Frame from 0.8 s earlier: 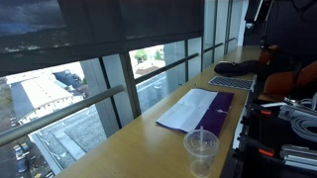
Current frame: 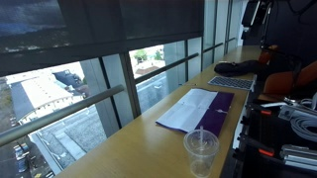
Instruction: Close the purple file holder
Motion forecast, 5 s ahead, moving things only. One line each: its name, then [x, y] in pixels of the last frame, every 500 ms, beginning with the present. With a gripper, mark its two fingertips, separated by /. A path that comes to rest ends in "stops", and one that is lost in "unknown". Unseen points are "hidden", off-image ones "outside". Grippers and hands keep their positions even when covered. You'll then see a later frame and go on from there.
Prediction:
purple file holder: [197, 112] [197, 112] [197, 112] [197, 112] [197, 112] [197, 112] [197, 112] [197, 112] [197, 114] [198, 114] [204, 106]
gripper: [253, 36]/[245, 39] [232, 53]/[223, 57] [212, 65]/[204, 69] [204, 69]/[197, 73] [203, 75]/[197, 77] [202, 80]/[196, 82] [202, 84]/[197, 86] [201, 88]/[197, 90] [199, 90]/[196, 91] [195, 90]/[194, 91] [191, 89]/[191, 89]

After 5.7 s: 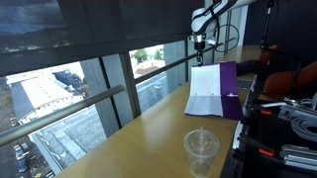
purple file holder: [213, 92] [210, 95] [207, 97] [203, 89] [199, 83] [197, 88] [197, 93] [198, 98] stops
gripper: [200, 66]/[200, 66] [194, 65]/[194, 65] [188, 68]/[188, 68] [189, 56]/[189, 56] [184, 64]/[185, 64] [183, 73]/[183, 73] [183, 76]/[185, 79] [189, 62]/[191, 69] [195, 54]/[192, 58] [206, 44]/[197, 48] [220, 37]/[210, 40]

